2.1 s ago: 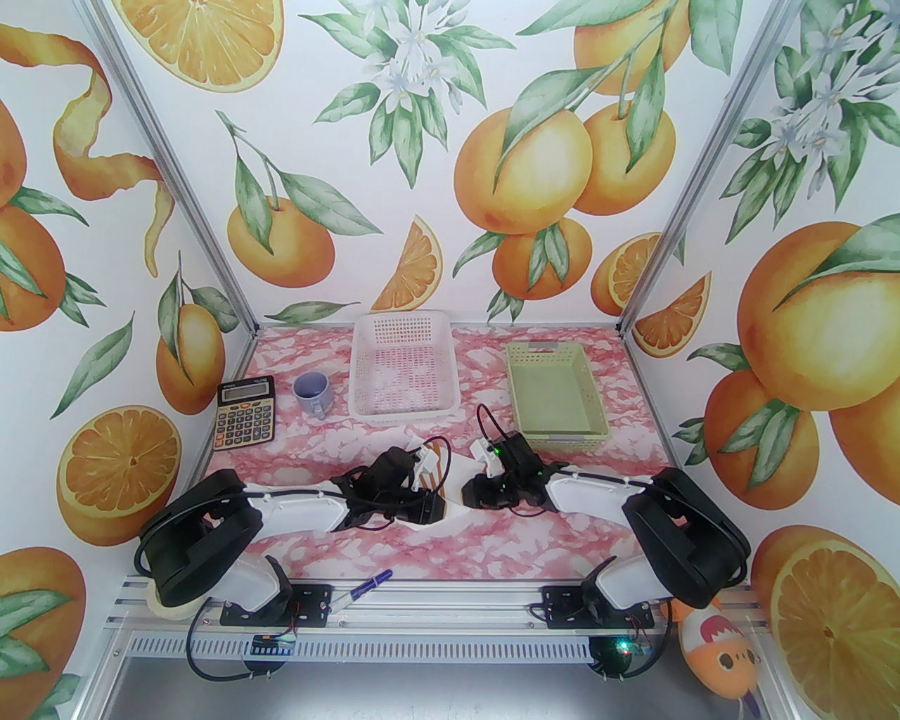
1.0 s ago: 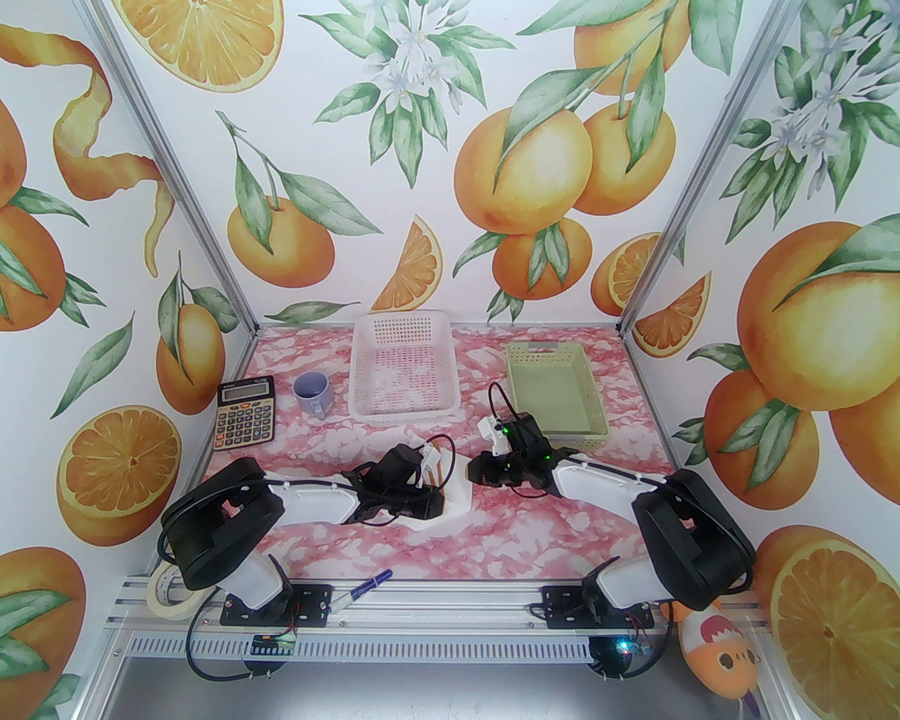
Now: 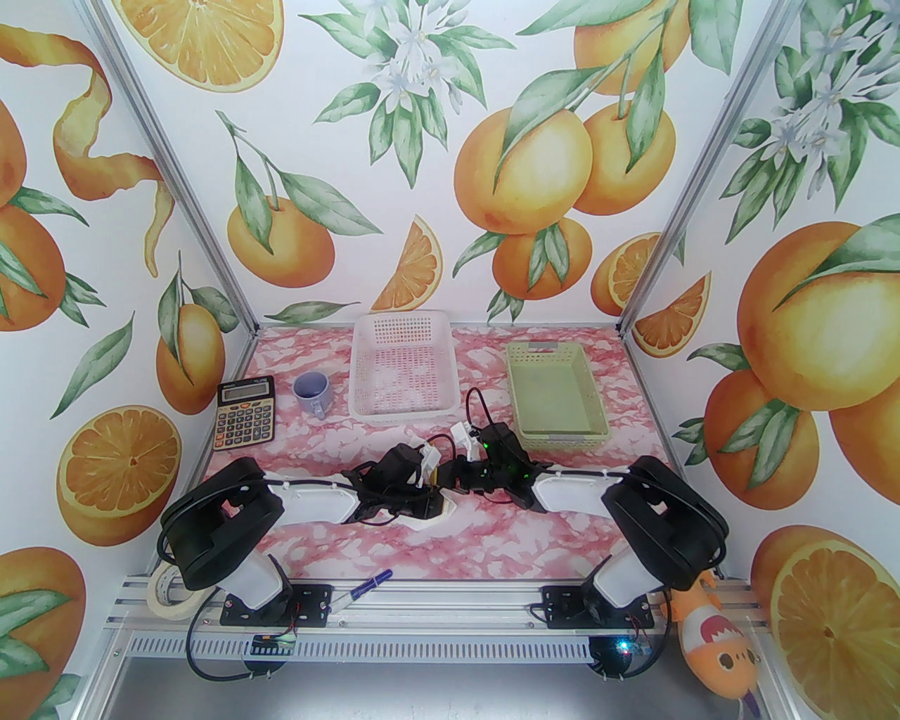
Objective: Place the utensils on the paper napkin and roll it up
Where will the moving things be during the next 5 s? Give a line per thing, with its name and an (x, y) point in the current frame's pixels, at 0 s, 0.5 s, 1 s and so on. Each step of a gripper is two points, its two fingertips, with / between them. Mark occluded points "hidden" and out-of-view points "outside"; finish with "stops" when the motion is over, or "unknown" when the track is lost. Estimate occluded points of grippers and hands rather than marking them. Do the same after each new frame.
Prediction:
white paper napkin: (423, 482) (420, 484) (413, 487) stops
wooden fork: (432, 477) hidden hidden (415, 475) stops
left gripper: (442, 508)/(442, 499) (439, 505)/(439, 496) (414, 493)/(413, 483) (399, 486)/(398, 474) (399, 483)/(396, 472) (398, 481)/(395, 470) (398, 482)/(395, 471) (394, 485)/(392, 477) (390, 487)/(390, 482) stops
right gripper: (437, 480)/(437, 474) (432, 481)/(432, 475) (423, 486)/(423, 480) (415, 489)/(415, 482) (409, 488)/(409, 481) (404, 487)/(404, 480) (405, 487)/(405, 480) (405, 489)/(406, 482) (422, 489)/(423, 480) (424, 502)/(425, 493) (426, 512)/(426, 504)

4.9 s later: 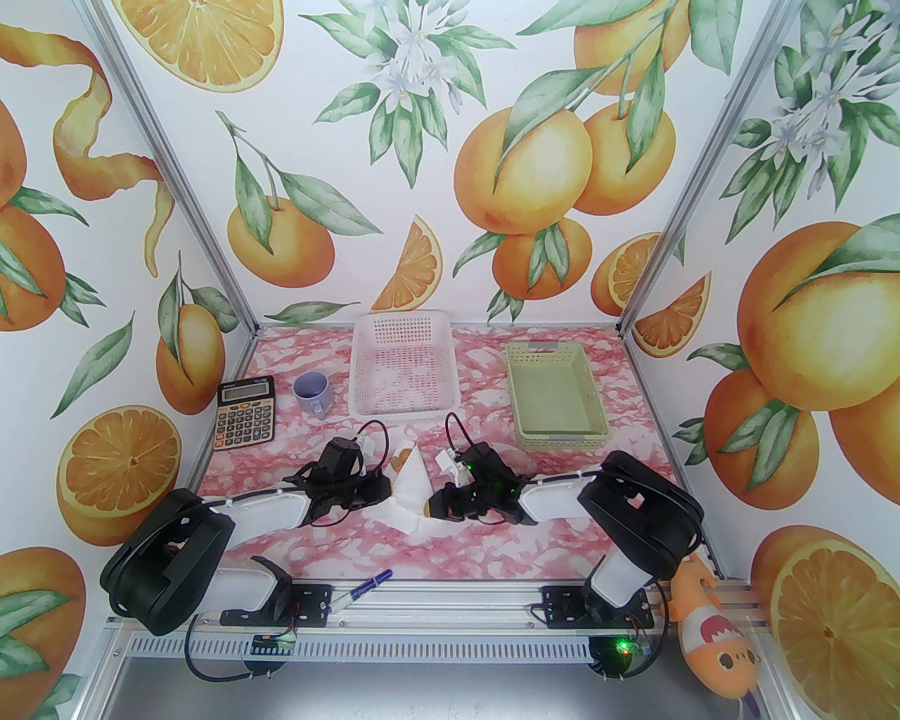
right gripper: (426, 512)/(426, 503) (425, 514)/(425, 507) (424, 517)/(424, 510) (425, 521)/(425, 514) (428, 525)/(428, 517) (425, 499)/(421, 488) (417, 494)/(411, 482) (401, 494)/(395, 482) (402, 496)/(396, 485) (404, 498)/(397, 487) (411, 498)/(404, 487)

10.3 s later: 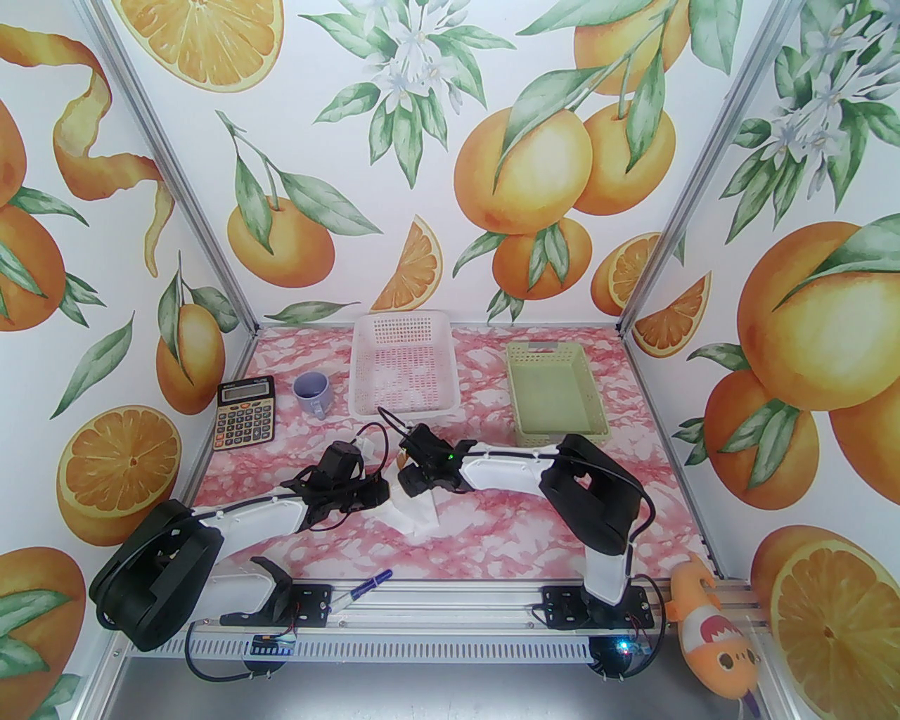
right gripper: (406, 494)/(399, 481) (408, 491)/(401, 478) (441, 499)/(436, 486) (438, 513)/(435, 500) (435, 522)/(433, 509) (435, 532)/(433, 520) (436, 511)/(435, 499) (428, 478)/(427, 466) (425, 470)/(425, 458) stops

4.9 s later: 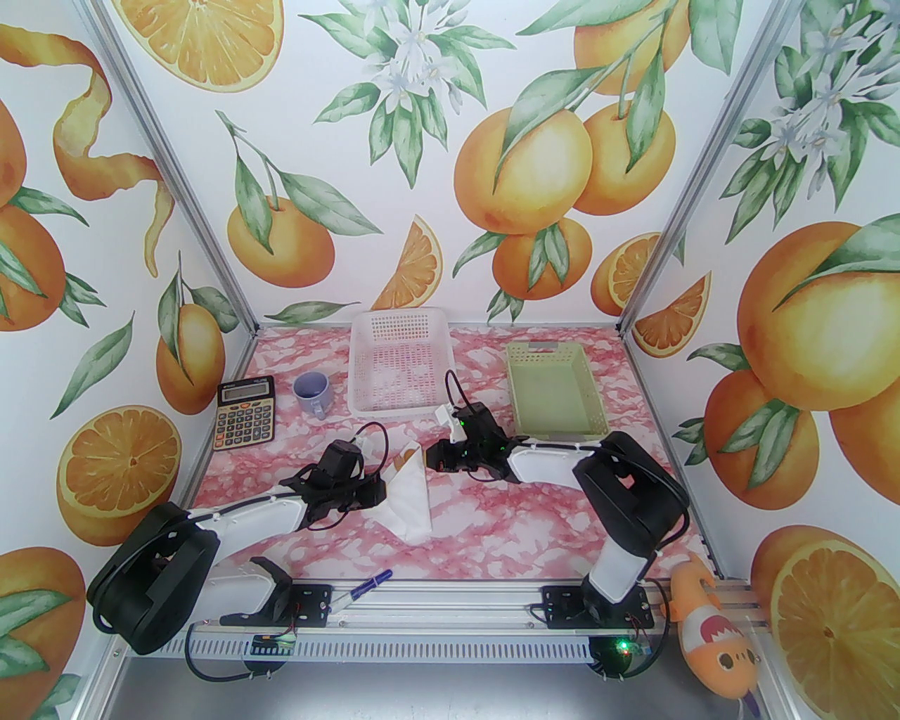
right gripper: (426, 464)/(426, 453) (426, 478)/(426, 467) (428, 482)/(428, 471) (428, 494)/(427, 482) (428, 502)/(427, 490) (428, 509)/(427, 497) (429, 515)/(427, 503) (428, 520)/(426, 508) (427, 524)/(425, 512) stops

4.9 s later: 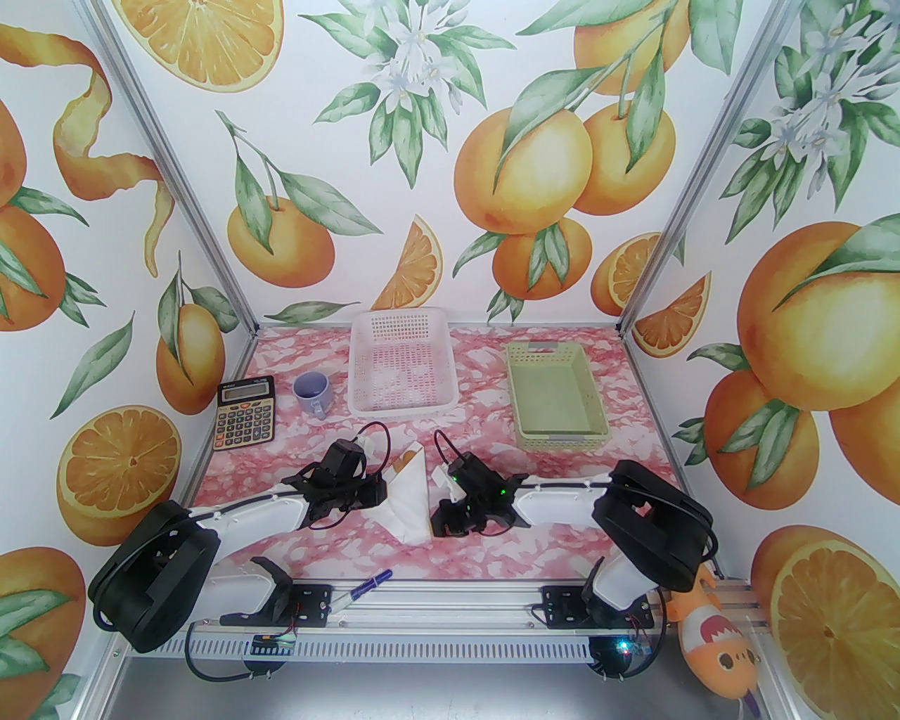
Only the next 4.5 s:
right gripper: (432, 533)/(430, 520) (415, 513)/(411, 499) (403, 503)/(397, 489) (400, 507)/(392, 493) (404, 507)/(395, 493) (411, 507)/(403, 493) (423, 513)/(418, 499) (428, 520)/(426, 509) stops

